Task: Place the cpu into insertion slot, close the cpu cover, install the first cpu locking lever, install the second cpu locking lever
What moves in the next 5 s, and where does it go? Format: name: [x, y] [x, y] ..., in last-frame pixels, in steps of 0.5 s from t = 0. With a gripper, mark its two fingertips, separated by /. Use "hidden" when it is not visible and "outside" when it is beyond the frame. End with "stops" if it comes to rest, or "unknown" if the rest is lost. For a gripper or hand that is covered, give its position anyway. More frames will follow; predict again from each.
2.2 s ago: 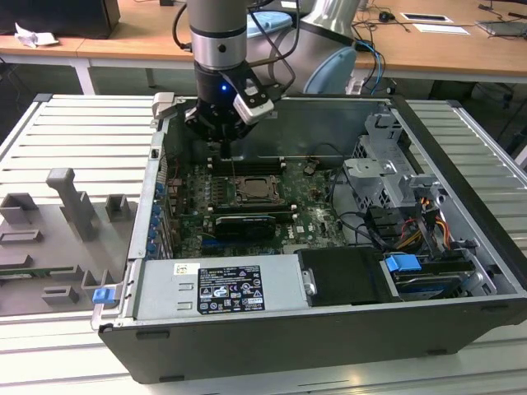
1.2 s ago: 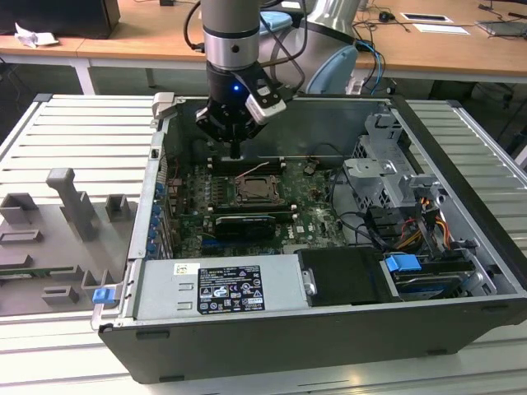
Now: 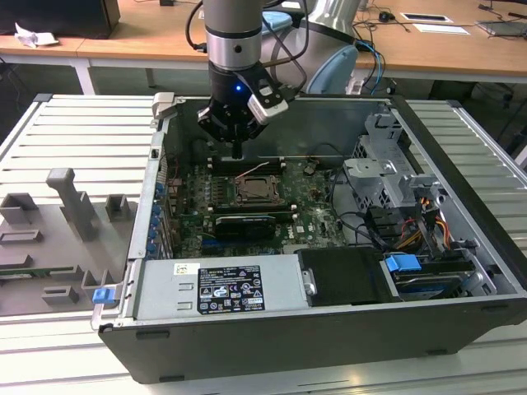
gripper: [237, 160]/[237, 160] [237, 160]/[237, 160] [240, 161]/[240, 161] [243, 162]/[242, 162] [243, 163]/[242, 163] [243, 162]/[242, 162] [242, 163]/[242, 163] [242, 163]/[242, 163] [243, 164]/[243, 164] [246, 166]/[246, 166] [251, 167]/[250, 167]

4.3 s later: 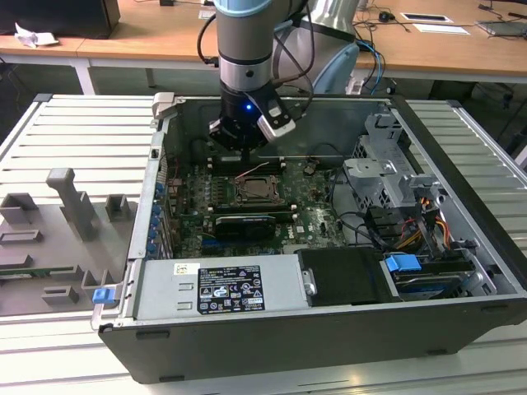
gripper: [245, 165]/[244, 165] [249, 166]/[249, 166] [253, 167]/[253, 167] [257, 168]/[257, 168] [260, 170]/[260, 170] [261, 173]/[260, 173] stops

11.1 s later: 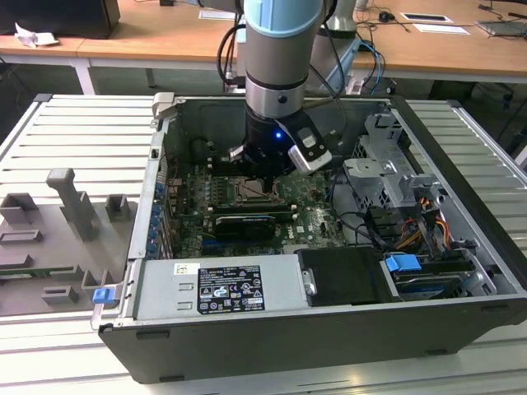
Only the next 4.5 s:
second metal CPU locking lever: [257, 193] [257, 193] [257, 194] [257, 195] [256, 196] [256, 197] [256, 200] [255, 202] stops
gripper: [268, 193]/[267, 193] [268, 197]/[268, 197] [262, 198]/[262, 198] [252, 202]/[251, 202] [243, 204]/[243, 204] [238, 203]/[238, 203] [235, 205]/[235, 205] stops

